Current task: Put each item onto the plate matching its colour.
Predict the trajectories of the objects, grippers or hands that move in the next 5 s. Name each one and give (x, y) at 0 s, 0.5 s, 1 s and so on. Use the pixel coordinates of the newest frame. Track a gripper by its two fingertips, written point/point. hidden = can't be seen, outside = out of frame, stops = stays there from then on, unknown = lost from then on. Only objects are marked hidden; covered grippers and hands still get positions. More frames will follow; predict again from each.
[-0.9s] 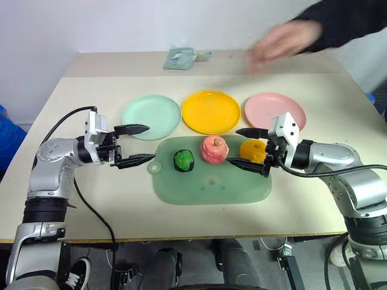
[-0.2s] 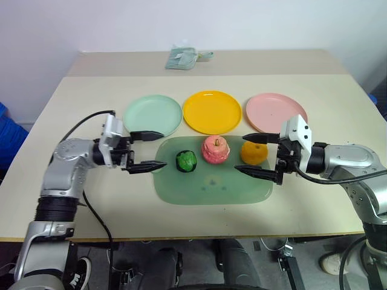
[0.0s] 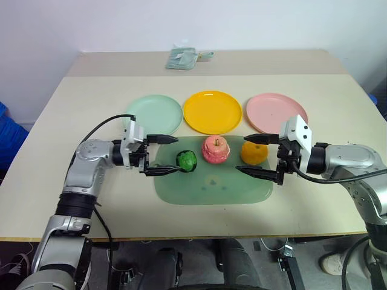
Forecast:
green round fruit: (186, 161) (187, 161) (162, 116) (142, 117) (139, 120) (138, 120) (135, 122) stops
yellow-orange citrus fruit: (255, 152) (255, 152) (255, 152) (255, 152) (251, 151) (245, 143) (218, 120) (208, 111) stops
left gripper: (179, 140)/(182, 168) (191, 151)/(192, 170) (160, 109)/(172, 121) (144, 97)/(163, 109) (160, 125)/(165, 150) (160, 126)/(165, 153) (157, 117)/(166, 143) (159, 118)/(167, 144) (161, 123)/(166, 149) stops
right gripper: (244, 138)/(235, 167) (244, 137)/(235, 165) (244, 134)/(234, 161) (240, 128)/(230, 155) (256, 135)/(243, 154) (246, 126)/(233, 139) (233, 90)/(214, 103) (224, 105)/(208, 121) (216, 130)/(204, 149) (214, 135)/(203, 154) (220, 132)/(207, 149)

